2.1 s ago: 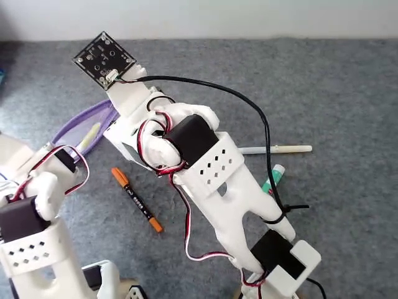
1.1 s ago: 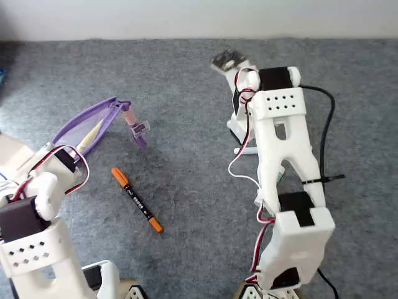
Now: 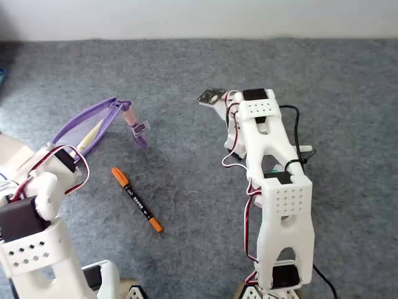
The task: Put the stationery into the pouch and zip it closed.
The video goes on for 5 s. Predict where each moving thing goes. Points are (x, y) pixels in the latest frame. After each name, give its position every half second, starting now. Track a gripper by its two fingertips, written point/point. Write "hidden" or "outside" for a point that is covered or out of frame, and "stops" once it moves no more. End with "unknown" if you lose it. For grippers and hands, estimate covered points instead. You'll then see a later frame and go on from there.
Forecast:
white pen: (273, 149) (267, 164) hidden hidden (93, 92) (67, 87) (86, 133) stops
green and white glue stick: (269, 186) (264, 196) (261, 202) hidden hidden (261, 202) (261, 202) (261, 202) (261, 202) (256, 200) (251, 199)
right gripper: (240, 158)/(260, 145) (242, 153)/(248, 148) (233, 141)/(239, 136) (169, 117)/(177, 111) (84, 90)/(96, 82) (57, 79)/(72, 70) (101, 117)/(133, 103) (203, 147)/(242, 142) (239, 177)/(280, 164) (247, 184)/(278, 177) (251, 186)/(271, 186)

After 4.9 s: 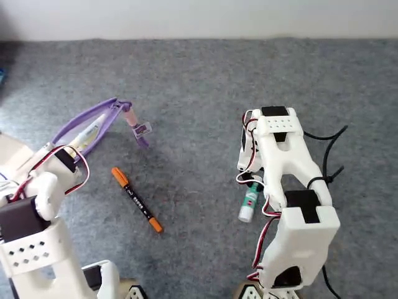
purple-trimmed mesh pouch: (82, 133) (82, 133) (82, 133) (82, 133) (82, 133) (82, 133) (82, 133) (82, 133) (78, 134) (57, 136) (49, 136)
green and white glue stick: (251, 199) (251, 200) (251, 201) (251, 202) (233, 192) (172, 150) (103, 105) (86, 119) (81, 143) hidden hidden
left gripper: (51, 156)/(57, 160) (51, 156)/(57, 160) (51, 156)/(57, 160) (51, 156)/(57, 160) (51, 156)/(57, 160) (51, 156)/(57, 160) (51, 156)/(57, 160) (51, 156)/(57, 160) (46, 157)/(52, 161) (22, 164)/(27, 168) (14, 166)/(19, 169)
right gripper: (251, 186)/(271, 186) (251, 184)/(268, 186) (249, 184)/(266, 186) (246, 186)/(262, 187) (225, 176)/(243, 176) (162, 140)/(182, 135) (91, 103)/(113, 93) (78, 117)/(99, 105) (101, 138)/(121, 124) (146, 187)/(165, 173) (129, 194)/(147, 180)

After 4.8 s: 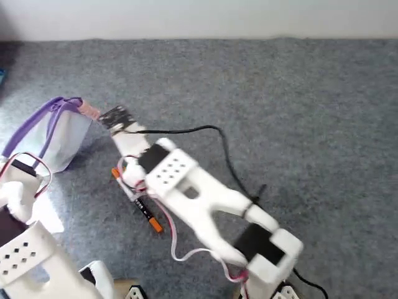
purple-trimmed mesh pouch: (49, 136) (49, 136) (49, 136) (49, 136) (49, 136) (53, 134) (61, 132) (67, 131) stops
orange and black marker: (137, 199) (137, 199) (143, 198) (160, 206) (180, 218) (189, 219) (187, 205) (149, 149) (76, 93) (55, 93) (70, 109)
left gripper: (14, 166)/(19, 169) (14, 166)/(19, 169) (14, 166)/(19, 169) (14, 166)/(19, 169) (14, 166)/(19, 169) (18, 164)/(24, 168) (27, 160)/(33, 164) (36, 157)/(42, 161) stops
right gripper: (129, 192)/(148, 178) (129, 196)/(146, 184) (136, 198)/(149, 189) (152, 202)/(161, 197) (170, 209)/(177, 205) (178, 206)/(186, 202) (176, 189)/(184, 185) (142, 145)/(152, 141) (68, 97)/(81, 89) (46, 96)/(59, 87) (60, 107)/(80, 97)

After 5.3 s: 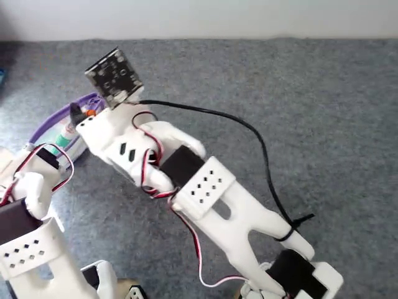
purple-trimmed mesh pouch: (67, 131) (67, 131) (67, 131) (67, 131) (67, 131) (67, 131) (67, 131) (67, 131) (76, 132) (85, 133) (79, 131)
green and white glue stick: (62, 140) (62, 140) (62, 140) (61, 141) (60, 141) (60, 141) (60, 141) (60, 141) (65, 141) (73, 140) (71, 140)
orange and black marker: (84, 115) (79, 124) (77, 128) (77, 128) (77, 128) (78, 128) (71, 134) (64, 141) (72, 141) (80, 139) (74, 135)
left gripper: (36, 157)/(42, 161) (36, 157)/(42, 161) (36, 157)/(42, 161) (36, 157)/(42, 161) (36, 157)/(42, 161) (36, 157)/(42, 161) (36, 157)/(42, 161) (36, 157)/(42, 161) (43, 156)/(48, 160) (51, 154)/(56, 158) (46, 153)/(51, 158)
right gripper: (73, 104)/(103, 90) (87, 108)/(105, 98) (91, 135)/(111, 120) (73, 143)/(98, 125) (62, 128)/(78, 116) (62, 122)/(72, 115) (58, 128)/(75, 115) (62, 142)/(84, 124) (78, 154)/(97, 137) (79, 150)/(98, 133) (71, 143)/(91, 126)

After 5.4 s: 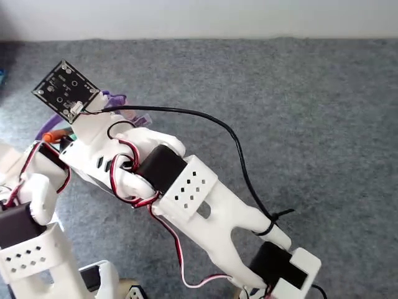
purple-trimmed mesh pouch: (75, 130) (77, 130) (75, 130) (78, 129) (83, 122) (84, 112) (96, 113) (139, 108) (172, 117) (171, 116) (161, 114)
white pen: hidden hidden hidden hidden hidden hidden hidden hidden (182, 126) (174, 122) (164, 118)
green and white glue stick: (70, 139) (73, 140) hidden hidden (69, 135) (69, 131) (80, 132) (130, 107) (160, 114) (159, 115) (151, 113)
orange and black marker: (68, 132) (68, 132) (64, 132) (59, 130) (55, 121) (57, 114) (74, 115) (128, 111) (166, 122) (166, 121) (156, 117)
left gripper: (42, 152)/(47, 157) (45, 153)/(49, 158) (42, 153)/(47, 158) (44, 149)/(49, 154) (47, 135)/(52, 140) (48, 117)/(52, 122) (61, 106)/(65, 112) (103, 103)/(106, 110) (133, 109)/(134, 115) (131, 112)/(132, 118) (122, 113)/(124, 119)
right gripper: (64, 137)/(85, 120) (68, 139)/(88, 122) (62, 135)/(81, 117) (76, 106)/(99, 89) (136, 73)/(169, 63) (178, 79)/(216, 73) (180, 83)/(221, 75) (224, 80)/(266, 79) (225, 92)/(267, 91) (210, 101)/(249, 97) (191, 110)/(227, 100)

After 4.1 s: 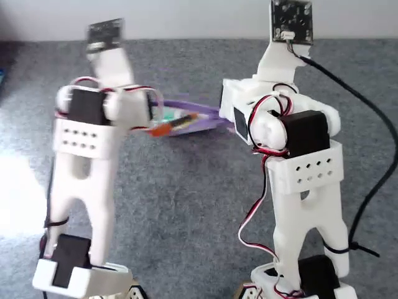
purple-trimmed mesh pouch: (179, 118) (169, 116) (159, 114) (155, 126) (157, 127) (159, 127) (157, 128) (156, 130) (156, 132) (159, 132) (162, 133)
white pen: (182, 126) (172, 121) (161, 117) (155, 130) hidden hidden hidden hidden (155, 135) (157, 136) (159, 137)
green and white glue stick: (165, 116) (158, 114) (150, 113) (146, 124) (147, 124) (148, 123) (147, 124) (145, 129) (145, 132) (147, 132) (149, 133)
orange and black marker: (174, 124) (164, 120) (154, 117) (151, 127) (154, 129) (159, 129) (159, 129) (149, 131) (144, 133) (149, 133) (153, 134)
left gripper: (139, 110)/(139, 116) (129, 112)/(131, 118) (120, 113)/(122, 120) (117, 122)/(120, 128) (119, 123)/(122, 129) (121, 124)/(123, 130) (118, 123)/(121, 130) (115, 124)/(118, 130) (115, 124)/(117, 130) (117, 125)/(120, 131) (120, 126)/(123, 132)
right gripper: (226, 94)/(267, 94) (206, 103)/(245, 97) (187, 112)/(222, 100) (169, 115)/(205, 102) (154, 114)/(189, 104) (160, 123)/(192, 113) (162, 132)/(193, 119) (161, 143)/(191, 126) (176, 151)/(207, 133) (215, 153)/(248, 141) (254, 156)/(290, 149)

